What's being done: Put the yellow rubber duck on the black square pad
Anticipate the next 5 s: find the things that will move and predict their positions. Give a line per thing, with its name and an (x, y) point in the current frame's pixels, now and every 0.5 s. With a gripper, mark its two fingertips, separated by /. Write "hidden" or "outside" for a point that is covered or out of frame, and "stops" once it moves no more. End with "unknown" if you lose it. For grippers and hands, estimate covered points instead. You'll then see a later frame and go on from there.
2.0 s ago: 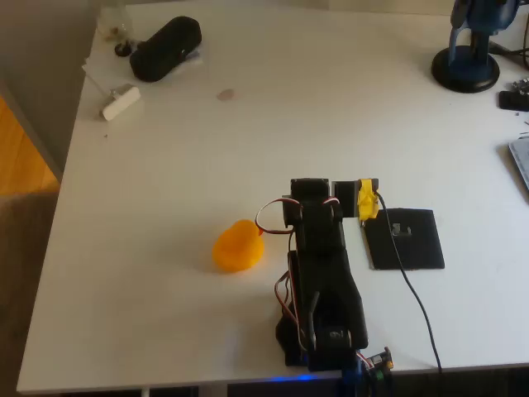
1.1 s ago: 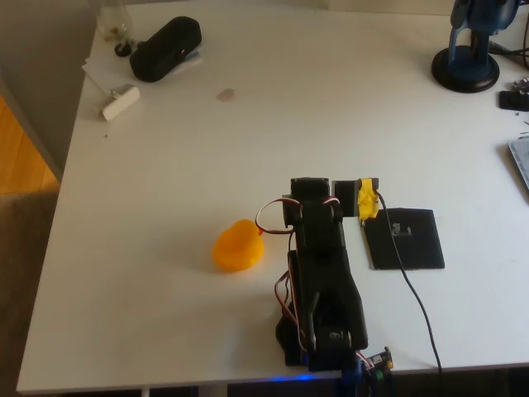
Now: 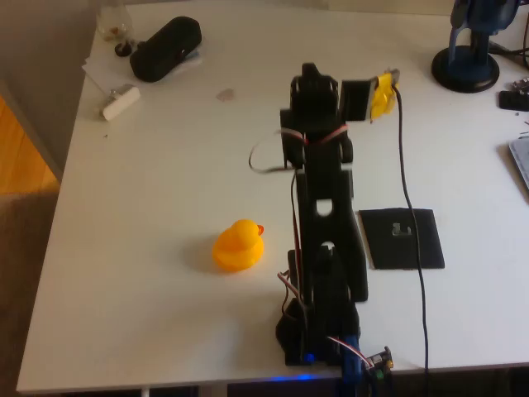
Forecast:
gripper: (305, 79)/(305, 70) (326, 92)/(326, 84) (267, 151)/(263, 144) (250, 199)/(243, 195) (253, 204)/(246, 200) (259, 215)/(252, 212) (260, 221)/(253, 218) (257, 218)/(246, 214) (258, 240)/(232, 235) (257, 241)/(230, 235) (252, 228)/(227, 220)

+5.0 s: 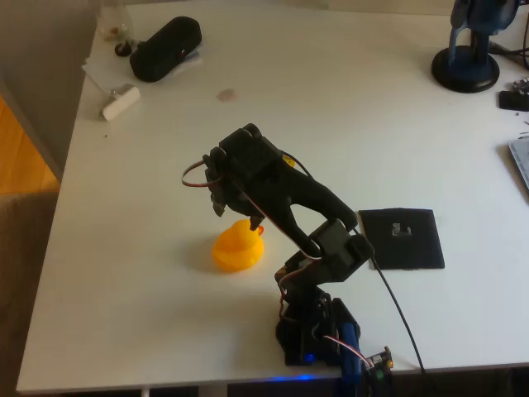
gripper: (252, 228)/(227, 220) (254, 228)/(222, 216) (264, 219)/(232, 203) (269, 226)/(239, 210) (260, 242)/(226, 232) (258, 241)/(224, 230) (244, 230)/(210, 218) (252, 218)/(221, 203) (252, 217)/(221, 201) (240, 226)/(206, 214) (238, 227)/(204, 215)

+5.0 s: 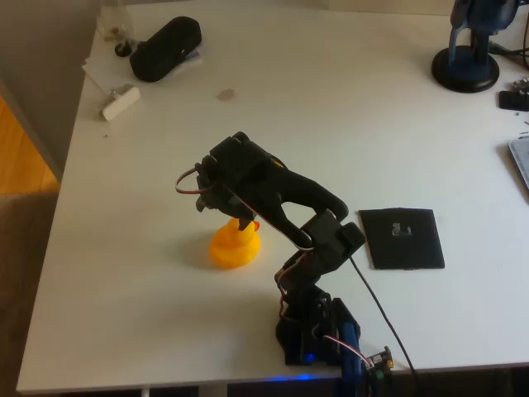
gripper: (238, 227)/(204, 215) (238, 226)/(205, 214) (256, 205)/(226, 185) (263, 201)/(234, 180) (270, 198)/(243, 176) (275, 218)/(249, 198) (270, 227)/(242, 210) (271, 235)/(242, 220) (269, 237)/(240, 223) (266, 241)/(236, 229) (269, 247)/(239, 235)

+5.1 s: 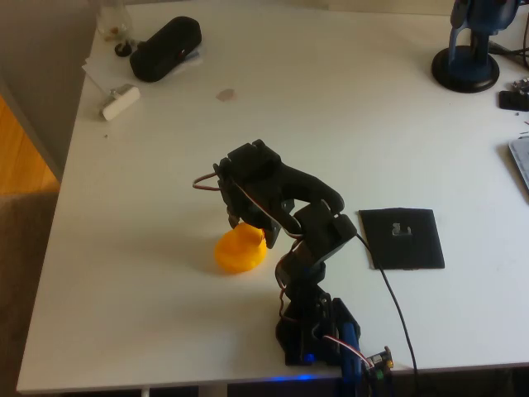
yellow rubber duck: (241, 247) (241, 247) (243, 248) (245, 249) (236, 228) (258, 203) (336, 195) (414, 186) (417, 203) (404, 211) (404, 211)
gripper: (269, 247)/(239, 235) (268, 246)/(239, 235) (268, 246)/(251, 239) (268, 246)/(251, 240) (253, 215)/(236, 205) (271, 183)/(257, 167) (367, 156)/(365, 134) (436, 195)/(445, 173) (421, 227)/(430, 209) (407, 228)/(415, 210) (407, 228)/(415, 210)

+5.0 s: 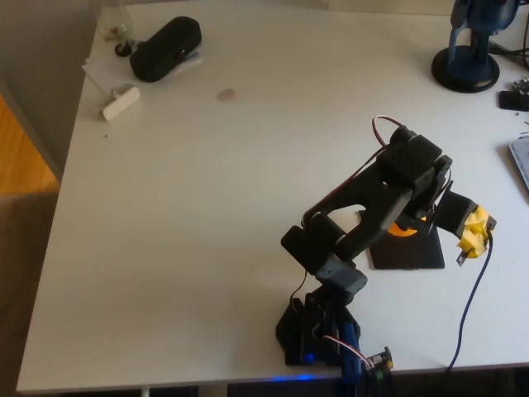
yellow rubber duck: (404, 211) (404, 221) (404, 228) stops
gripper: (407, 228)/(415, 210) (407, 227)/(419, 199) (409, 224)/(422, 195) (406, 187)/(414, 151) (309, 162)/(304, 128) (301, 159)/(299, 147) (300, 177)/(299, 168) (299, 198)/(298, 189) stops

